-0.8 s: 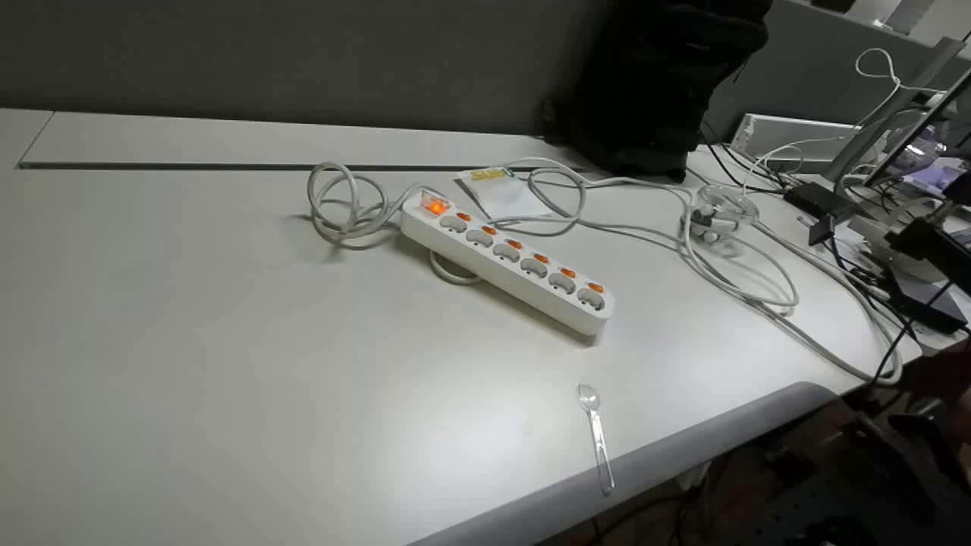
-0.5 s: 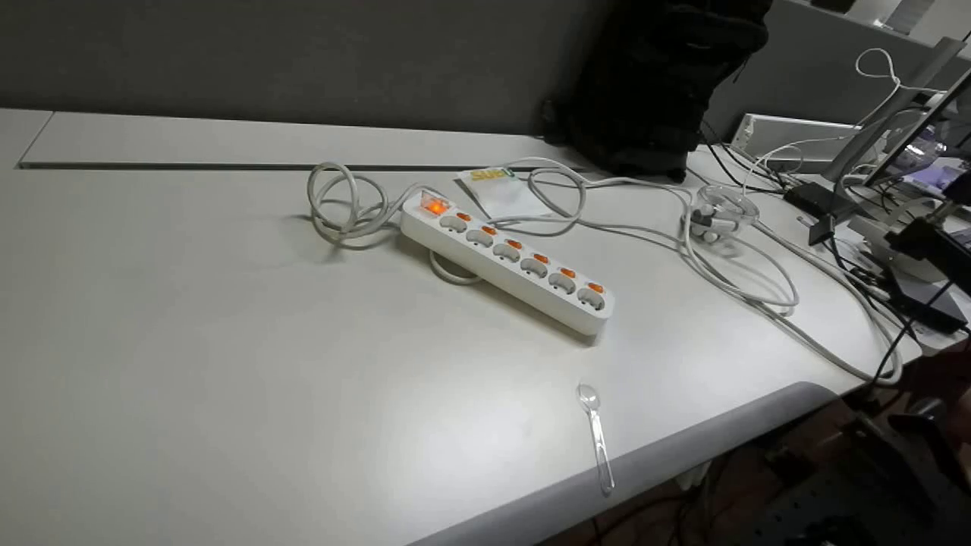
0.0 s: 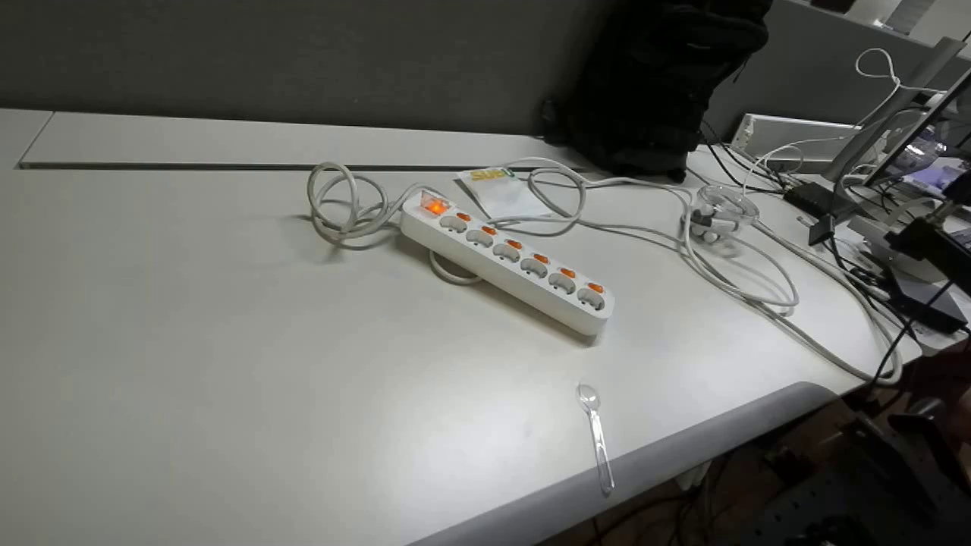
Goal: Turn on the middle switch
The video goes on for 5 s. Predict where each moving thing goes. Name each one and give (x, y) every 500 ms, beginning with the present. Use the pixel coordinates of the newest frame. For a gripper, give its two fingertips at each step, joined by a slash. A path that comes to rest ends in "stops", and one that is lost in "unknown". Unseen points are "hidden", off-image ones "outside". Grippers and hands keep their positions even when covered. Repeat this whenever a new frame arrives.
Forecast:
gripper: outside (777, 21)/outside (702, 146)/(642, 133) (634, 208)/(616, 202) (616, 214)/(615, 213) (597, 203)/(597, 202) (575, 209)/(575, 208) (552, 227)/(552, 226) (538, 228)/(537, 228) (534, 234)/(533, 234) (527, 235)/(527, 234)

